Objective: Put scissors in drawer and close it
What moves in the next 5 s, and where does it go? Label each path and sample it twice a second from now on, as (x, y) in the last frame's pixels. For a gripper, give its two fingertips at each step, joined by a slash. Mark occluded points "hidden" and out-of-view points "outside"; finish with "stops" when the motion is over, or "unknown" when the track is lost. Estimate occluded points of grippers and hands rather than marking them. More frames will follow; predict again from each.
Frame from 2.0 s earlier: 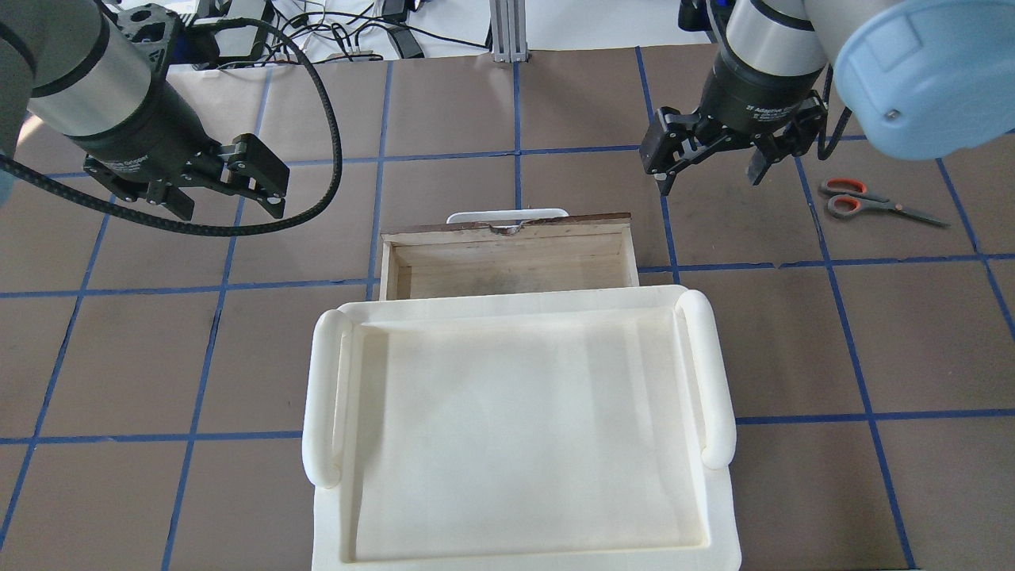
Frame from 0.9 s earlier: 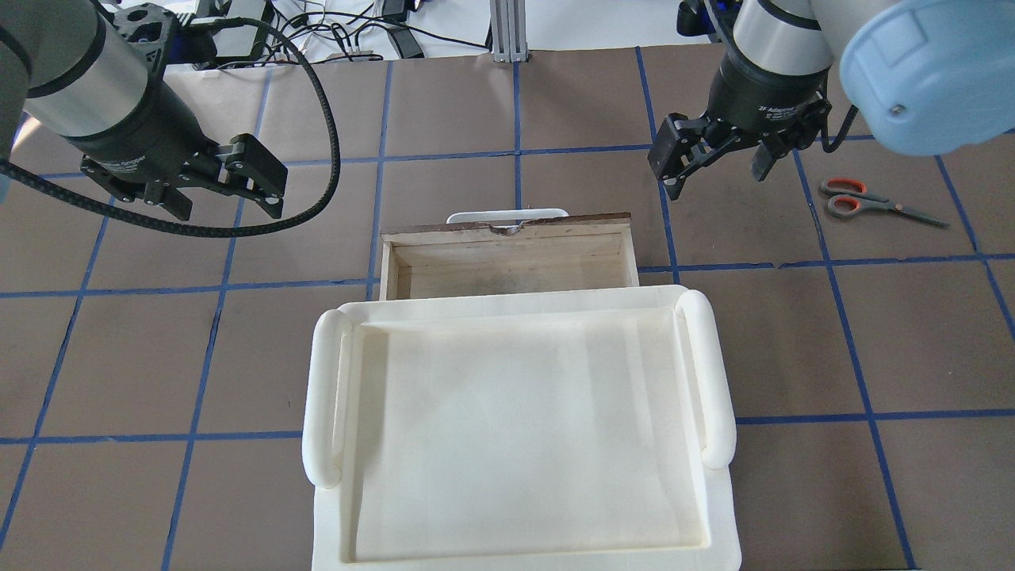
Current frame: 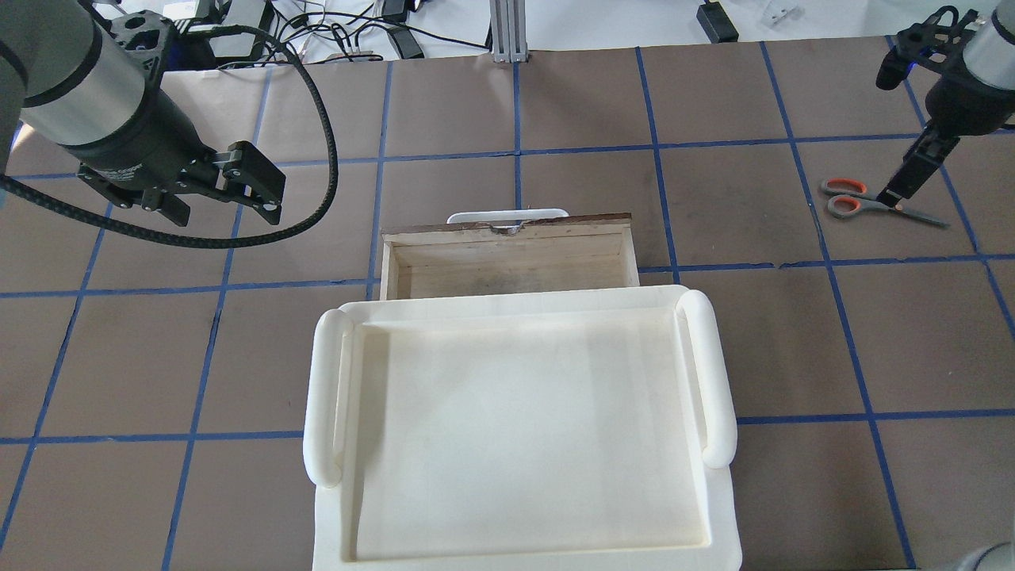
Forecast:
orange and grey scissors: (877, 203) (877, 203) (877, 203) (877, 203) (877, 203) (879, 205) (881, 199) (882, 175) (840, 155) (701, 181) (568, 219)
robot's right gripper: (901, 199)/(930, 156) (917, 211)/(926, 163) (919, 220)/(921, 173) (903, 220)/(905, 178) (898, 218)/(901, 183) (896, 211)/(898, 195) (901, 208)/(902, 193) (906, 186)/(906, 169) (858, 160)/(855, 141) (722, 184)/(720, 163) (577, 227)/(573, 206)

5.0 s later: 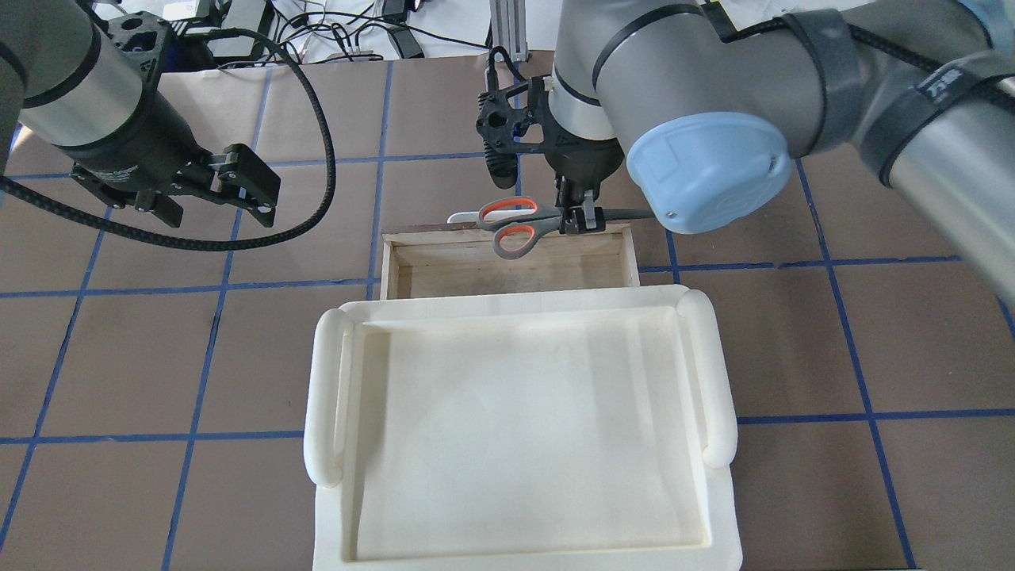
orange and grey scissors: (563, 220) (510, 248) (501, 261) (496, 290) stops
robot's left gripper: (191, 217)/(274, 216) (190, 220)/(273, 219) (190, 220)/(273, 219) (190, 219)/(272, 219) (194, 220)/(276, 220) (210, 210)/(288, 206) (247, 185)/(324, 179) (322, 176)/(393, 168) (392, 185)/(457, 176) (434, 196)/(494, 182) (450, 212)/(506, 195)
robot's right gripper: (573, 228)/(569, 207) (519, 257)/(516, 237) (514, 265)/(512, 245) (521, 273)/(517, 218) (586, 239)/(601, 168) (659, 214)/(718, 157) (718, 189)/(806, 158) (718, 163)/(813, 150) (700, 143)/(790, 132) (691, 151)/(779, 141) (694, 155)/(784, 145)

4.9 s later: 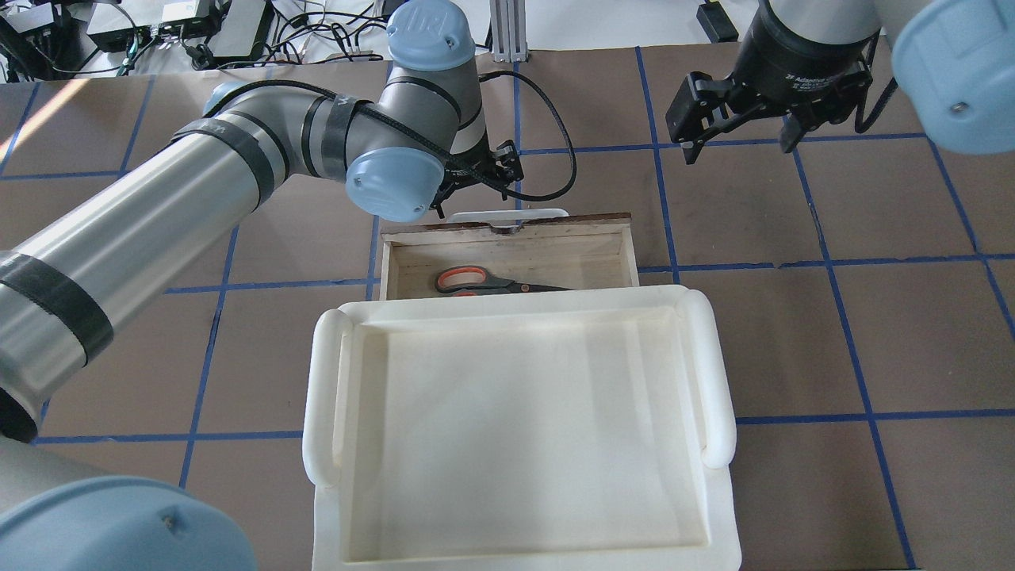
orange and grey scissors: (496, 290) (496, 290) (496, 290) (495, 296) (494, 304) (493, 313) hidden hidden hidden hidden hidden
wooden drawer with white handle: (509, 266) (509, 266) (509, 266) (508, 273) (506, 279) (506, 287) (507, 300) (508, 314) (509, 327) hidden hidden
robot's left gripper: (449, 208)/(506, 191) (449, 226)/(504, 208) (452, 235)/(509, 216) (450, 239)/(508, 221) (447, 242)/(505, 224) (446, 252)/(505, 236) (442, 260)/(502, 245) (438, 275)/(500, 260) (432, 290)/(495, 277) (432, 303)/(496, 292) (432, 313)/(497, 304)

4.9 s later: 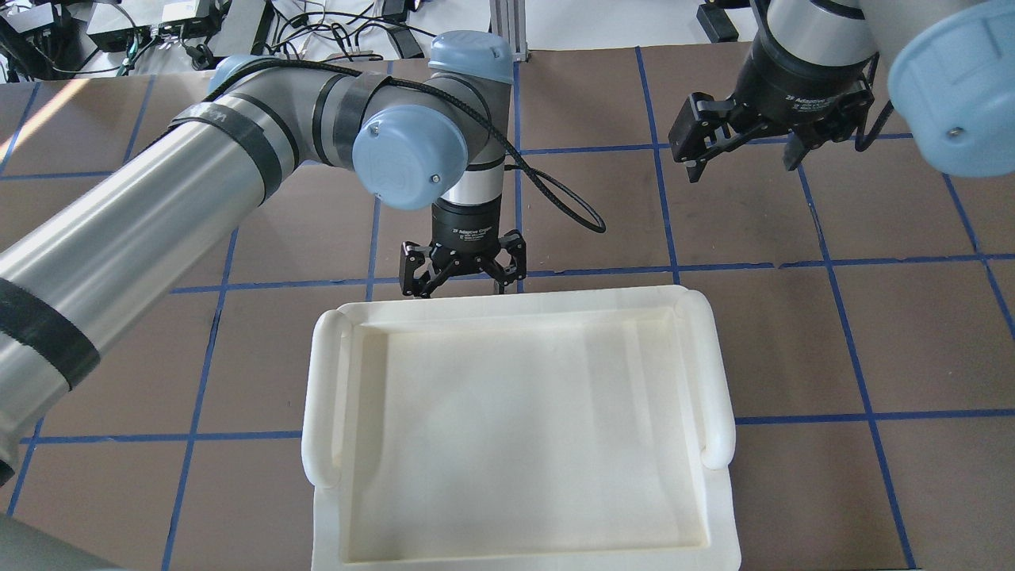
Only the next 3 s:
robot's left gripper: (433, 311)/(498, 301) (429, 316)/(495, 306) (418, 261)/(485, 251) (340, 177)/(413, 170) (230, 133)/(313, 133) (185, 150)/(267, 155) (193, 187)/(274, 191)

